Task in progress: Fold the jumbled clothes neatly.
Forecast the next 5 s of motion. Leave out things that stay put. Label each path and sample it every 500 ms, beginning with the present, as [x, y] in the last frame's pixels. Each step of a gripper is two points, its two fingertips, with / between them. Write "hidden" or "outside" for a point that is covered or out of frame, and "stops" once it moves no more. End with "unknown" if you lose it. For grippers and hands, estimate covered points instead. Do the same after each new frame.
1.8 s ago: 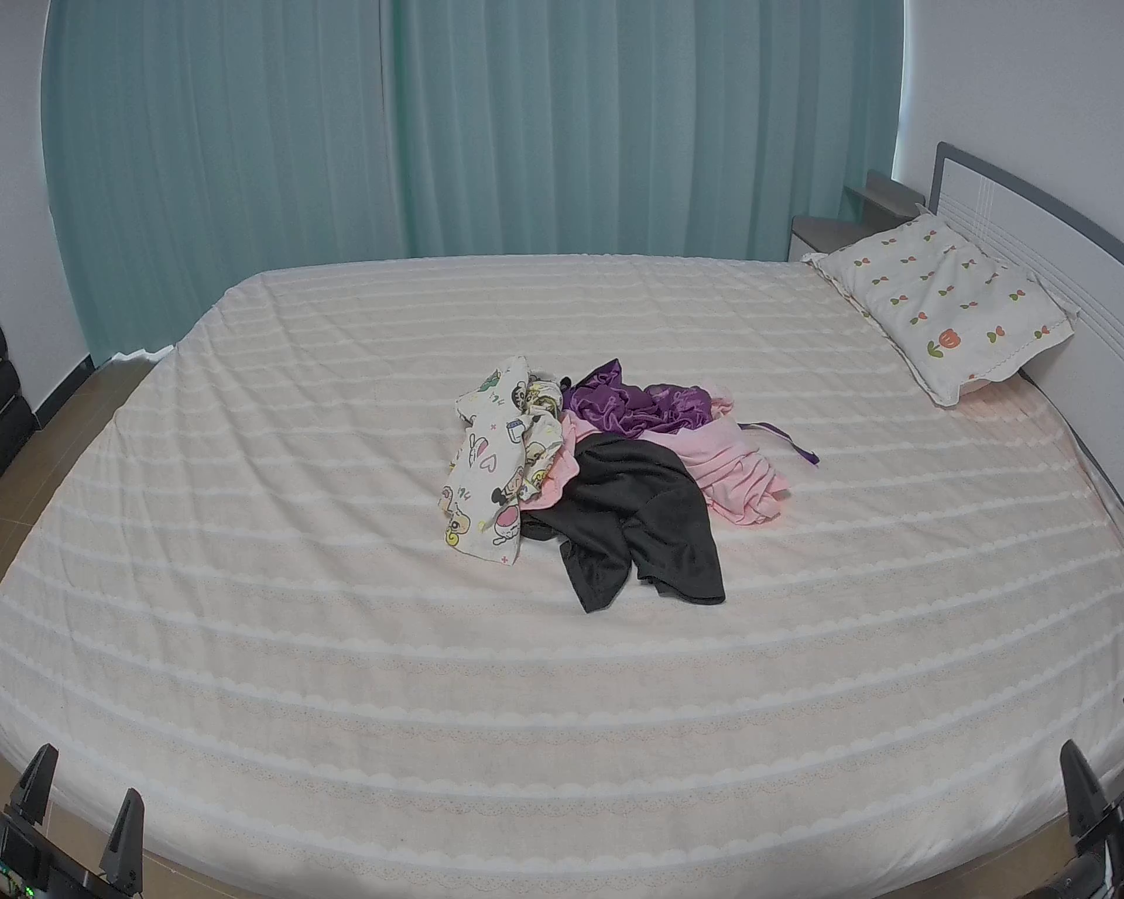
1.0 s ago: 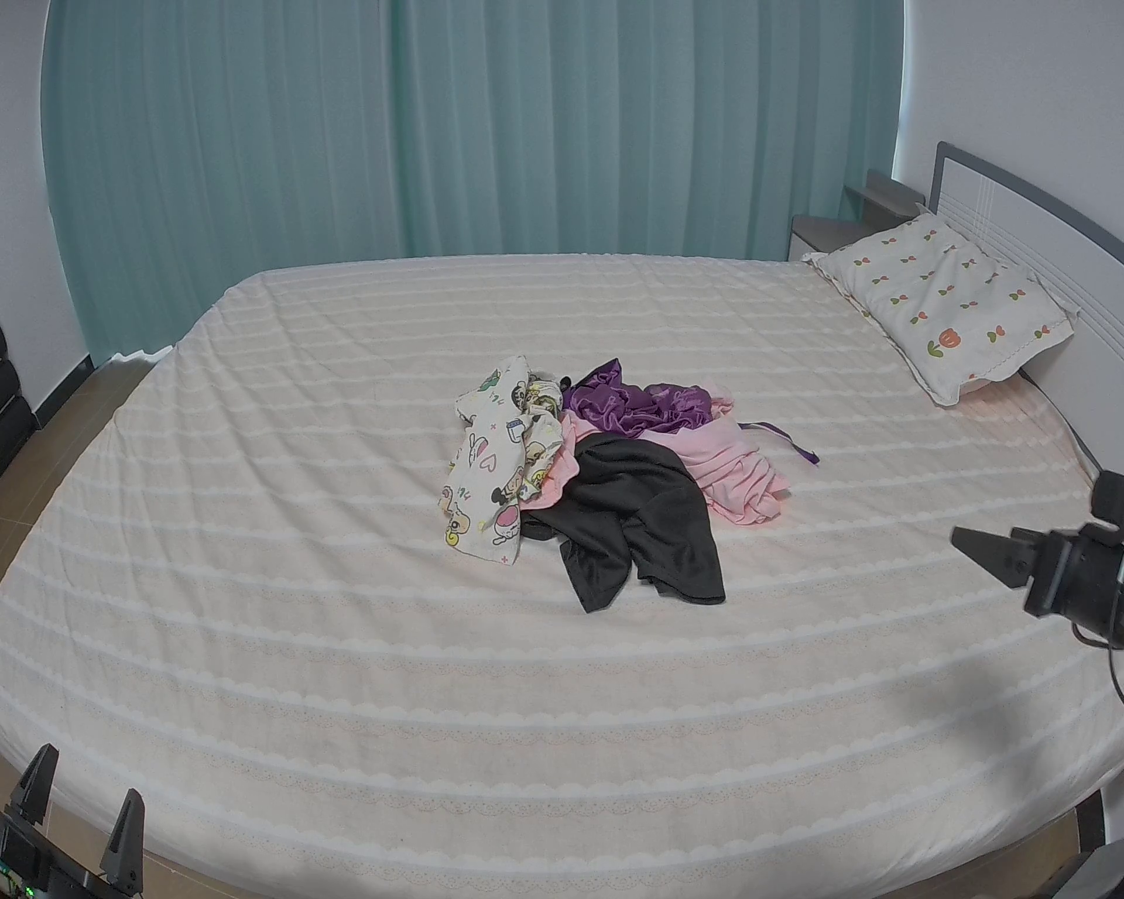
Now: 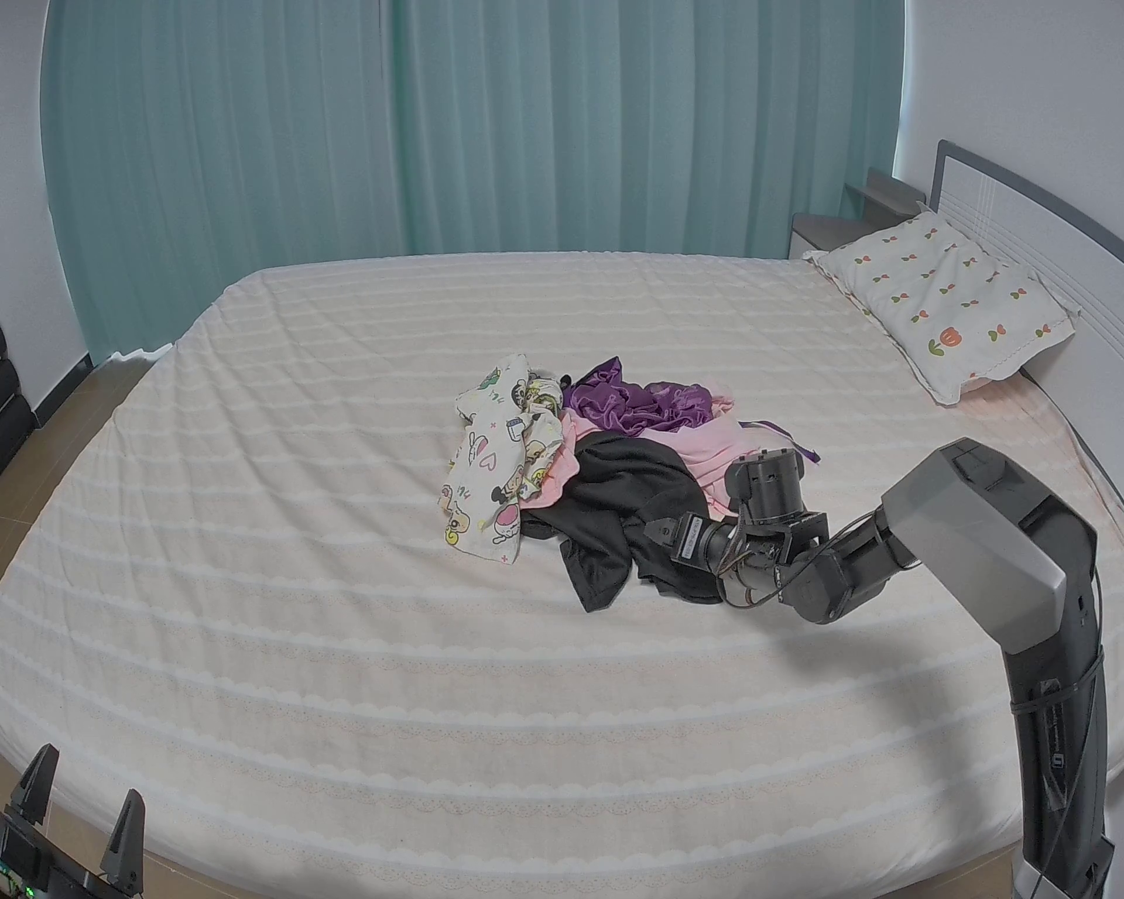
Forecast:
black T-shirt: [632, 513] [632, 514] [632, 516] [652, 533] [673, 555] [683, 571] [688, 584] [693, 597] [703, 606] [718, 589] [708, 564]
robot's left gripper: [55, 748]/[135, 793] [55, 748]/[135, 793] [55, 749]/[135, 793] outside/[60, 741] [90, 581]/[166, 645] [361, 577]/[466, 640] [574, 607]/[680, 661] [580, 623]/[680, 675] [579, 561]/[686, 595] [482, 503]/[579, 500] [529, 523]/[539, 521]
robot's right gripper: [654, 526]/[719, 548] [662, 553]/[700, 564] [698, 571]/[702, 573] [740, 591]/[744, 593] [799, 608]/[803, 610] [826, 654]/[828, 655] [824, 694]/[826, 693] [833, 665]/[834, 666] [850, 678]/[850, 678] [912, 587]/[910, 589] [877, 559]/[877, 561]

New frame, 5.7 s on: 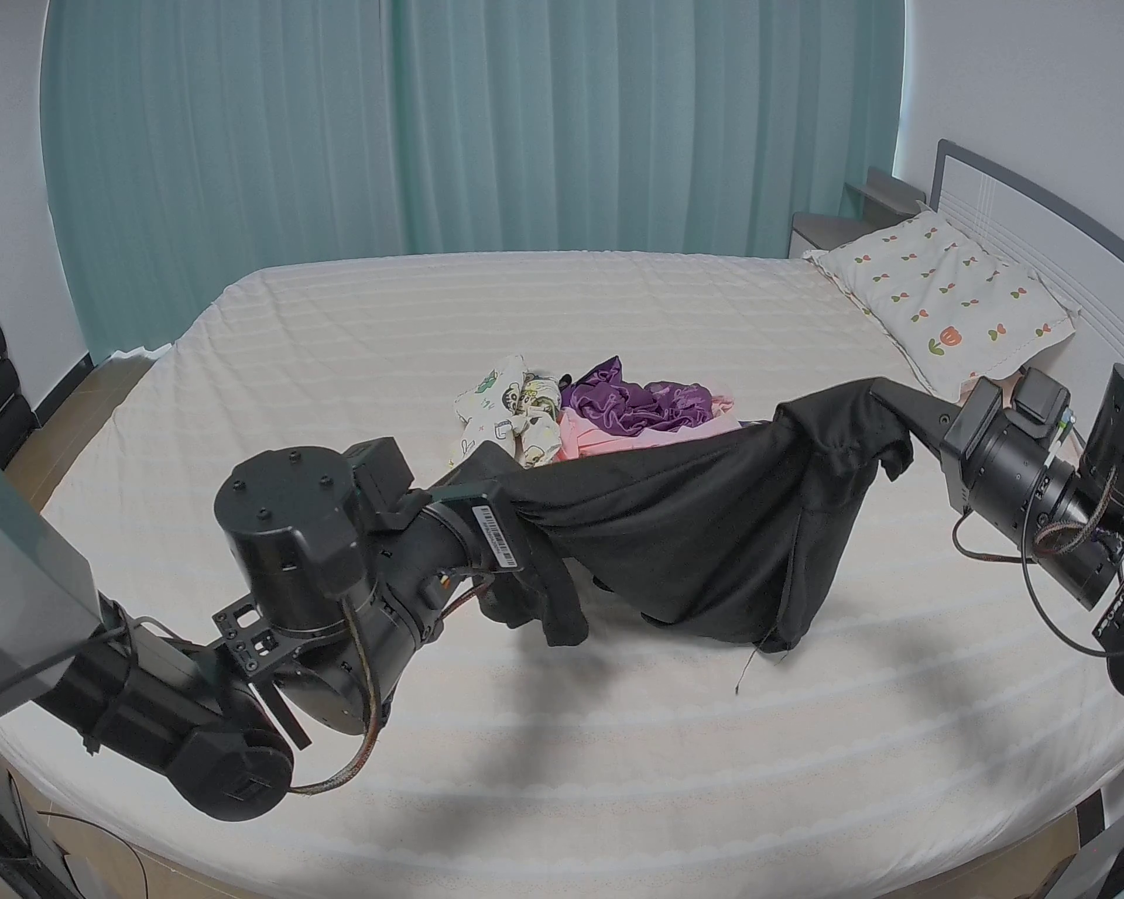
black T-shirt: [694, 530] [665, 560] [643, 578] [643, 567] [638, 565] [608, 565] [595, 568] [596, 576] [599, 585] [601, 591] [621, 576]
robot's left gripper: [489, 460]/[497, 458] [459, 507]/[466, 505] [449, 566]/[456, 564] [450, 566]/[456, 564] [447, 559]/[454, 556] [449, 558]/[456, 555] [451, 559]/[457, 557] [450, 560]/[457, 557] [450, 561]/[457, 559] [449, 561]/[456, 559] [433, 535]/[440, 533]
robot's right gripper: [879, 386]/[880, 390] [849, 492]/[851, 495] [840, 517]/[842, 520] [846, 517]/[848, 520] [868, 501]/[870, 505] [879, 491]/[881, 494] [883, 488]/[885, 492] [884, 490]/[886, 493] [879, 500]/[881, 503] [863, 529]/[865, 531] [866, 536]/[868, 538]

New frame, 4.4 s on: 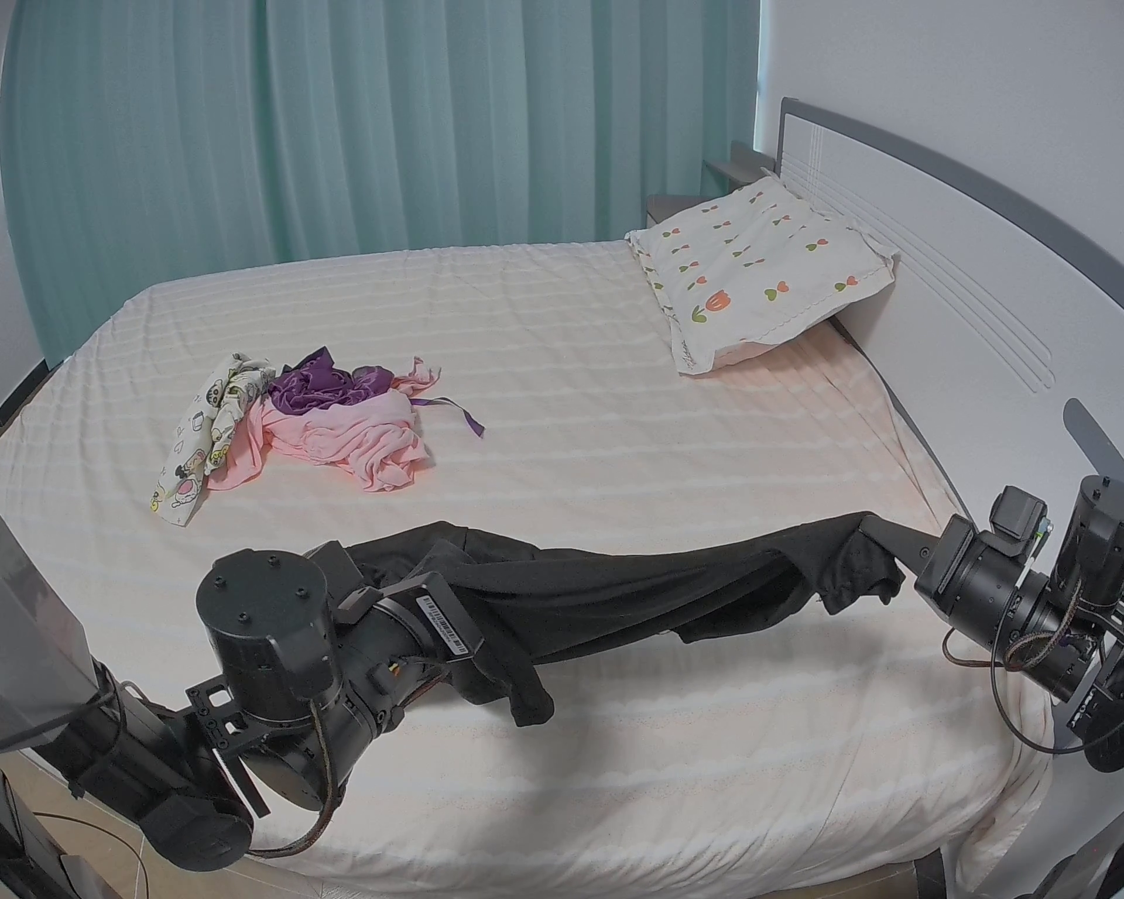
black T-shirt: [597, 594] [617, 579] [644, 517] [666, 432] [612, 499] [589, 549] [592, 616] [592, 657] [587, 653] stops
robot's left gripper: [449, 561]/[456, 559] [439, 545]/[445, 542] [367, 414]/[374, 410] [325, 360]/[332, 355] [331, 378]/[337, 372] [369, 383]/[375, 378] [414, 449]/[420, 444] [390, 491]/[452, 441] [353, 480]/[416, 437] [364, 488]/[415, 432] [371, 520]/[411, 452]
robot's right gripper: [868, 521]/[870, 524] [858, 547]/[860, 548] [977, 345]/[976, 349] [1033, 66]/[1031, 73] [890, 168]/[892, 173] [832, 253]/[835, 257] [799, 338]/[802, 341] [775, 379]/[819, 425] [785, 486]/[829, 526] [800, 548]/[842, 585] [804, 583]/[845, 617]

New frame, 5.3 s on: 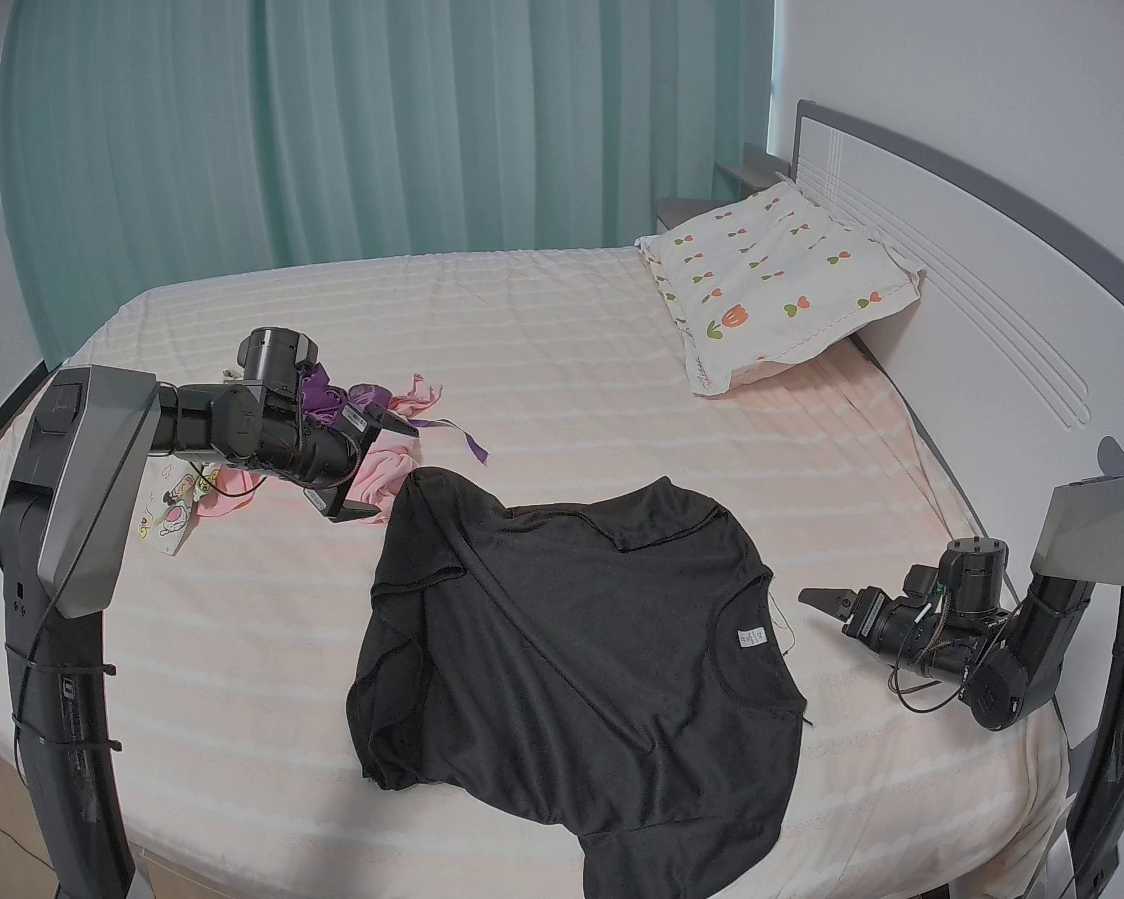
black T-shirt: [581, 664] [581, 664] [581, 664] [582, 664] [591, 660] [616, 643] [621, 637] [623, 634] [623, 619] [623, 600] [623, 585]
robot's left gripper: [379, 508]/[416, 436] [367, 526]/[407, 451] [356, 586]/[395, 509] [381, 647]/[426, 571] [380, 665]/[425, 590] [385, 682]/[432, 611] [392, 699]/[444, 632] [379, 703]/[437, 644] [380, 705]/[440, 646] [387, 711]/[448, 653] [387, 697]/[446, 638]
robot's right gripper: [803, 593]/[845, 626] [799, 602]/[840, 635] [761, 609]/[806, 639] [732, 623]/[766, 641] [804, 598]/[807, 600] [850, 544]/[852, 546] [861, 513]/[864, 516] [848, 527]/[891, 557] [856, 609]/[903, 637] [808, 640]/[854, 681] [760, 673]/[798, 700]

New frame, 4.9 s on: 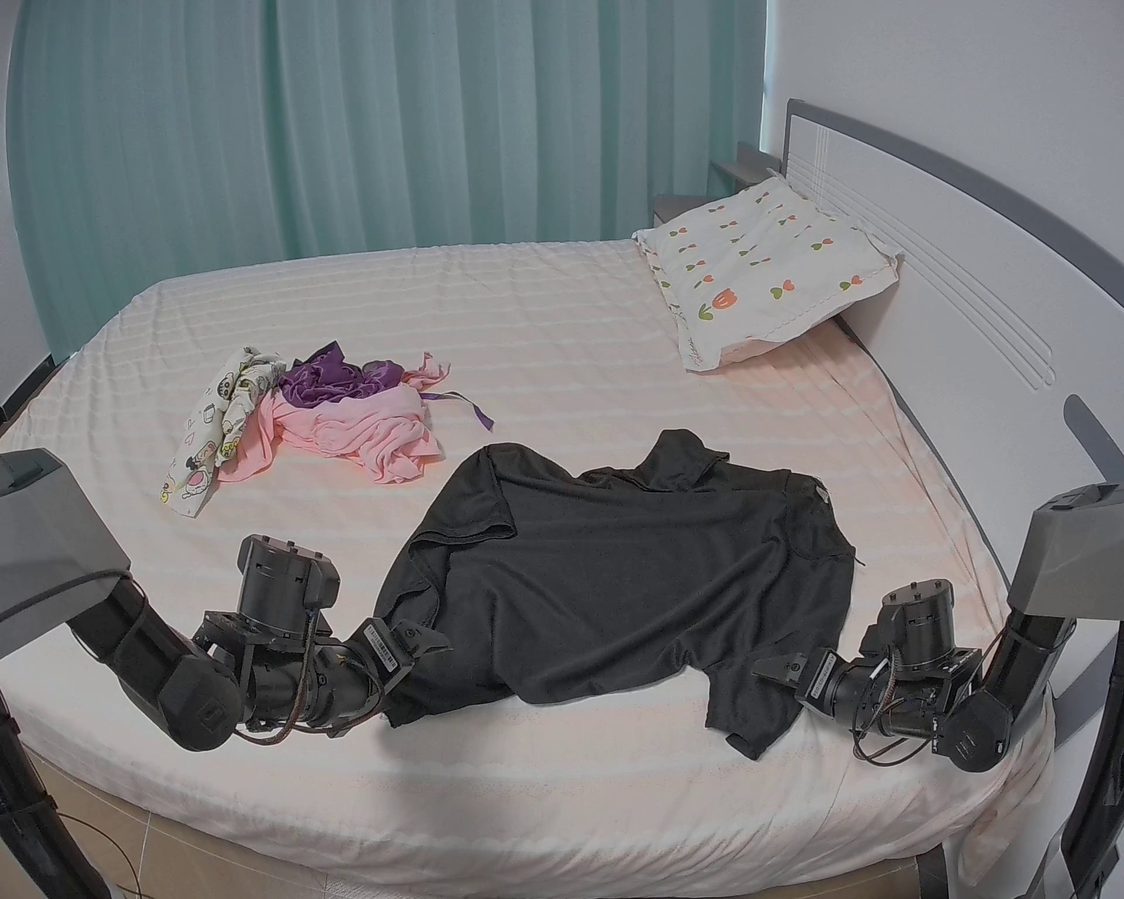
black T-shirt: [623, 585] [623, 585] [629, 592] [630, 594] [628, 604] [622, 626] [613, 650] stops
robot's left gripper: [387, 704]/[447, 645] [385, 696]/[445, 638] [374, 691]/[446, 646] [367, 708]/[453, 689] [382, 712]/[386, 711] [320, 765]/[325, 765] [298, 808]/[312, 809] [274, 755]/[364, 739] [346, 650]/[430, 613] [429, 629]/[508, 591] [425, 624]/[499, 587]
robot's right gripper: [757, 666]/[807, 701] [796, 701]/[799, 703] [831, 718]/[835, 719] [836, 722]/[840, 723] [840, 735]/[843, 735] [849, 754]/[853, 754] [850, 777]/[860, 775] [827, 745]/[889, 739] [827, 710]/[886, 714] [825, 714]/[884, 718] [823, 721]/[883, 723]

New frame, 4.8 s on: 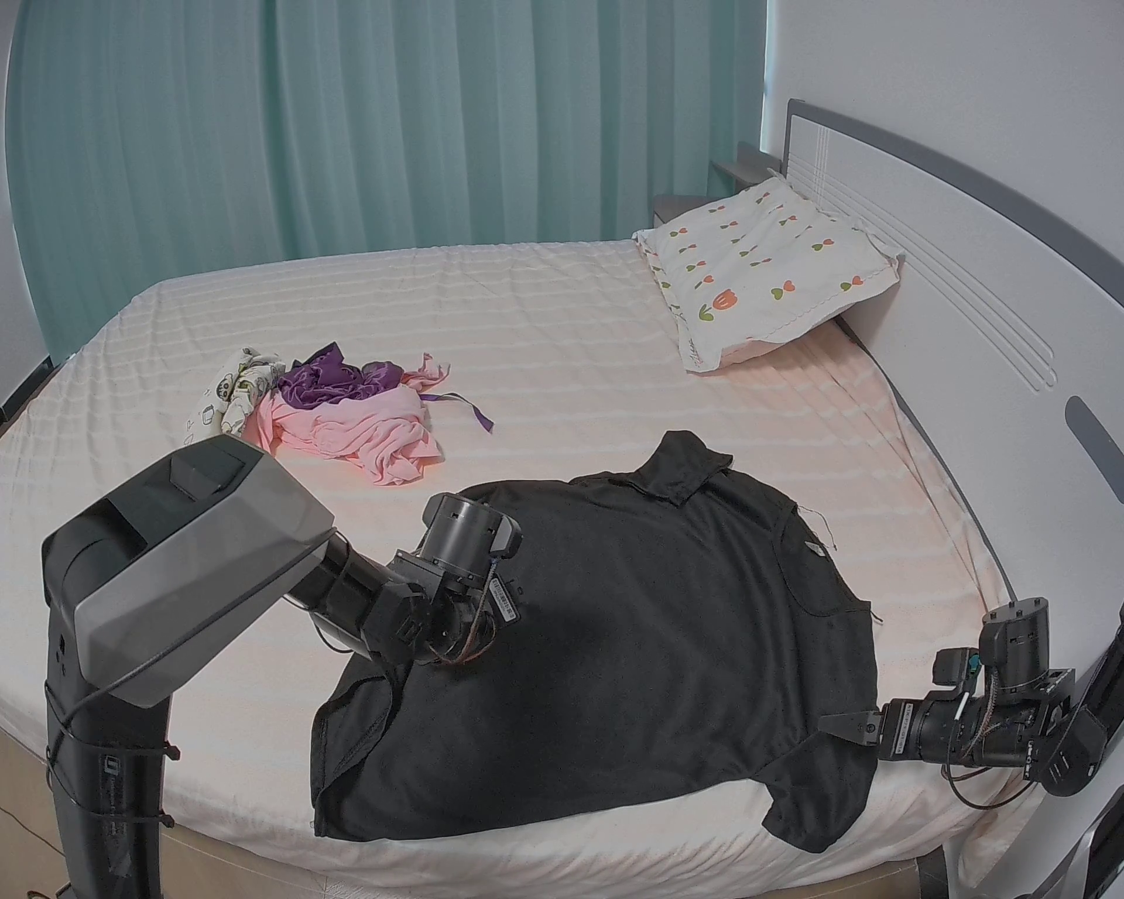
black T-shirt: [613, 651] [602, 648] [595, 646] [594, 646] [594, 646] [594, 646] [594, 646] [592, 616] [595, 608] [636, 612] [658, 638]
robot's left gripper: [439, 634]/[515, 599] [386, 594]/[455, 553] [303, 546]/[357, 496] [300, 550]/[346, 497] [322, 554]/[379, 506] [329, 573]/[394, 537] [318, 572]/[386, 538] [299, 565]/[367, 522] [300, 556]/[365, 508] [306, 563]/[370, 515] [334, 569]/[399, 523]
robot's right gripper: [823, 719]/[883, 722] [823, 723]/[883, 725] [823, 726]/[883, 728] [822, 730]/[883, 732] [818, 736]/[879, 736] [807, 753]/[871, 745] [805, 754]/[870, 745] [838, 683]/[900, 685] [833, 665]/[892, 677] stops

